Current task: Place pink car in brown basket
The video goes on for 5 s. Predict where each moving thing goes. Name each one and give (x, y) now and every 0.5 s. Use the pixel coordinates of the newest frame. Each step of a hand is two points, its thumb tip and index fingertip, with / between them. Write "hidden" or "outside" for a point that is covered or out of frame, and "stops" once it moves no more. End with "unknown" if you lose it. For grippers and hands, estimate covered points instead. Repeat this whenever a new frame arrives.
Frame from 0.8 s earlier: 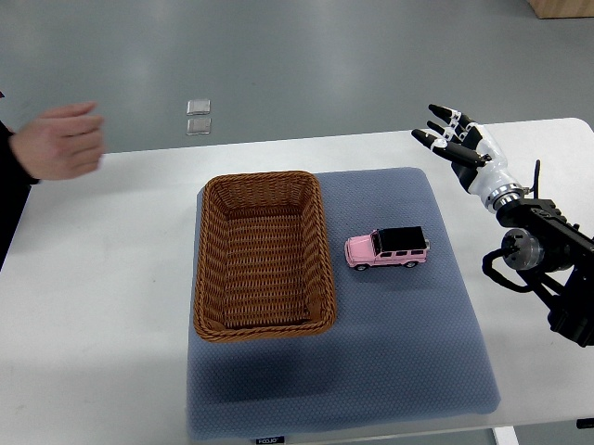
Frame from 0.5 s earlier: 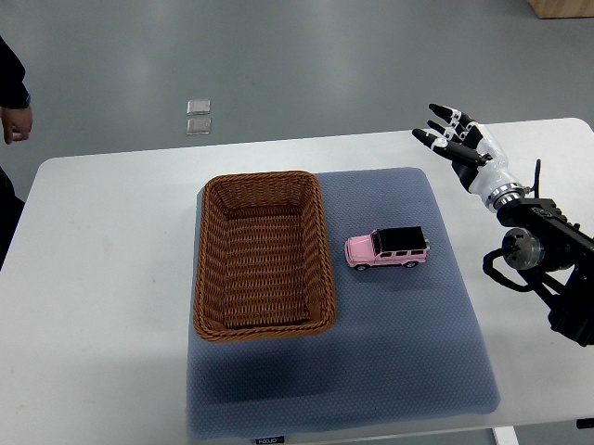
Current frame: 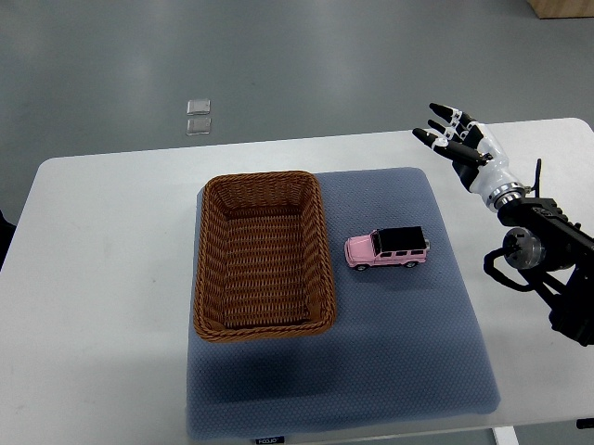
pink toy car with black roof: (387, 248) (387, 248) (387, 248) (387, 248) (387, 248) (387, 248) (387, 248) (387, 248) (387, 248) (389, 249) (383, 207)
white and black robot hand: (433, 148)/(414, 132) (432, 148)/(413, 133) (432, 148)/(412, 133) (431, 150)/(411, 134) (430, 150)/(410, 134) (424, 158)/(400, 143) (411, 203)/(385, 180) (397, 255)/(370, 221) (394, 268)/(367, 235) (389, 266)/(367, 240) (385, 223)/(362, 198)

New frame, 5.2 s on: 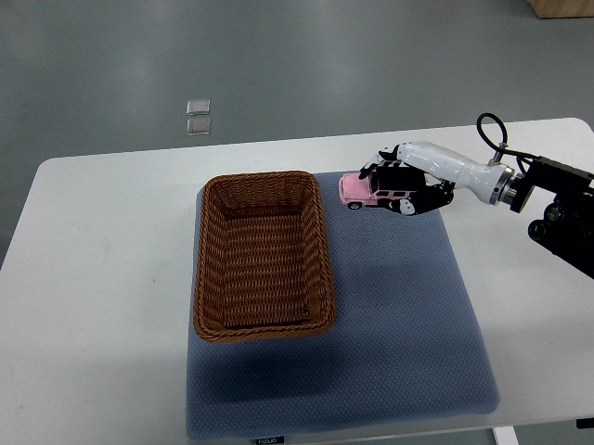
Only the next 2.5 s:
pink toy car with black roof: (381, 187) (264, 229) (258, 251) (262, 269) stops
white and black robot hand: (383, 204)/(360, 177) (273, 240)/(244, 218) (265, 263)/(236, 243) (277, 217)/(248, 178) (406, 136)/(386, 121) (434, 156)/(416, 143)

